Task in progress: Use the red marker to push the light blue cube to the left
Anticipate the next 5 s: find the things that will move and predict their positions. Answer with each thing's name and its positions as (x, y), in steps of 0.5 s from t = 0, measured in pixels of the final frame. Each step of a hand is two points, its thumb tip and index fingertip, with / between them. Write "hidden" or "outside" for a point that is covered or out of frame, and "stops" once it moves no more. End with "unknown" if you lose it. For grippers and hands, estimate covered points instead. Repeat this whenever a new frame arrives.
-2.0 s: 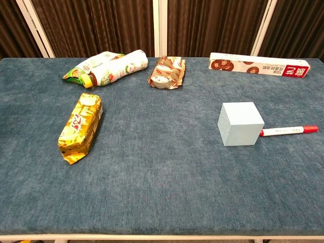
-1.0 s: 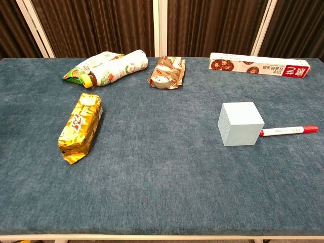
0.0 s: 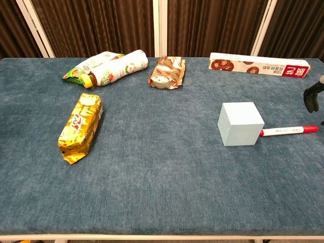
light blue cube: (240, 124) (240, 124) (240, 124) (240, 124) (240, 124) (240, 124) (240, 124) (236, 123) (216, 123) (217, 124) (188, 123)
red and white marker: (289, 131) (289, 131) (289, 131) (289, 132) (289, 131) (290, 122) (297, 116) (282, 118) (262, 117) (269, 120) (233, 122)
five-fingered robot hand: (321, 123)/(310, 111) (312, 130)/(301, 118) (306, 134)/(296, 123) (302, 136)/(296, 127) (300, 135)/(297, 128) (303, 126)/(301, 119) (312, 120)/(310, 112) (294, 123)/(292, 115) (273, 122)/(271, 114) (282, 126)/(279, 117) (247, 127)/(245, 119)

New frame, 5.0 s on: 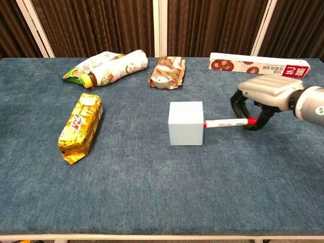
light blue cube: (186, 123) (185, 123) (179, 123) (160, 123) (161, 124) (136, 125) (133, 125) stops
red and white marker: (231, 123) (235, 118) (225, 119) (203, 118) (209, 119) (179, 120) (189, 115) (237, 112) (259, 120) (264, 126) (264, 128)
five-fingered robot hand: (245, 127)/(242, 119) (250, 122)/(248, 115) (241, 124)/(238, 116) (219, 122)/(216, 114) (225, 123)/(222, 115) (198, 124)/(194, 116) (207, 118)/(204, 111) (253, 117)/(250, 109) (274, 125)/(272, 117) (280, 127)/(266, 107) (280, 126)/(254, 91)

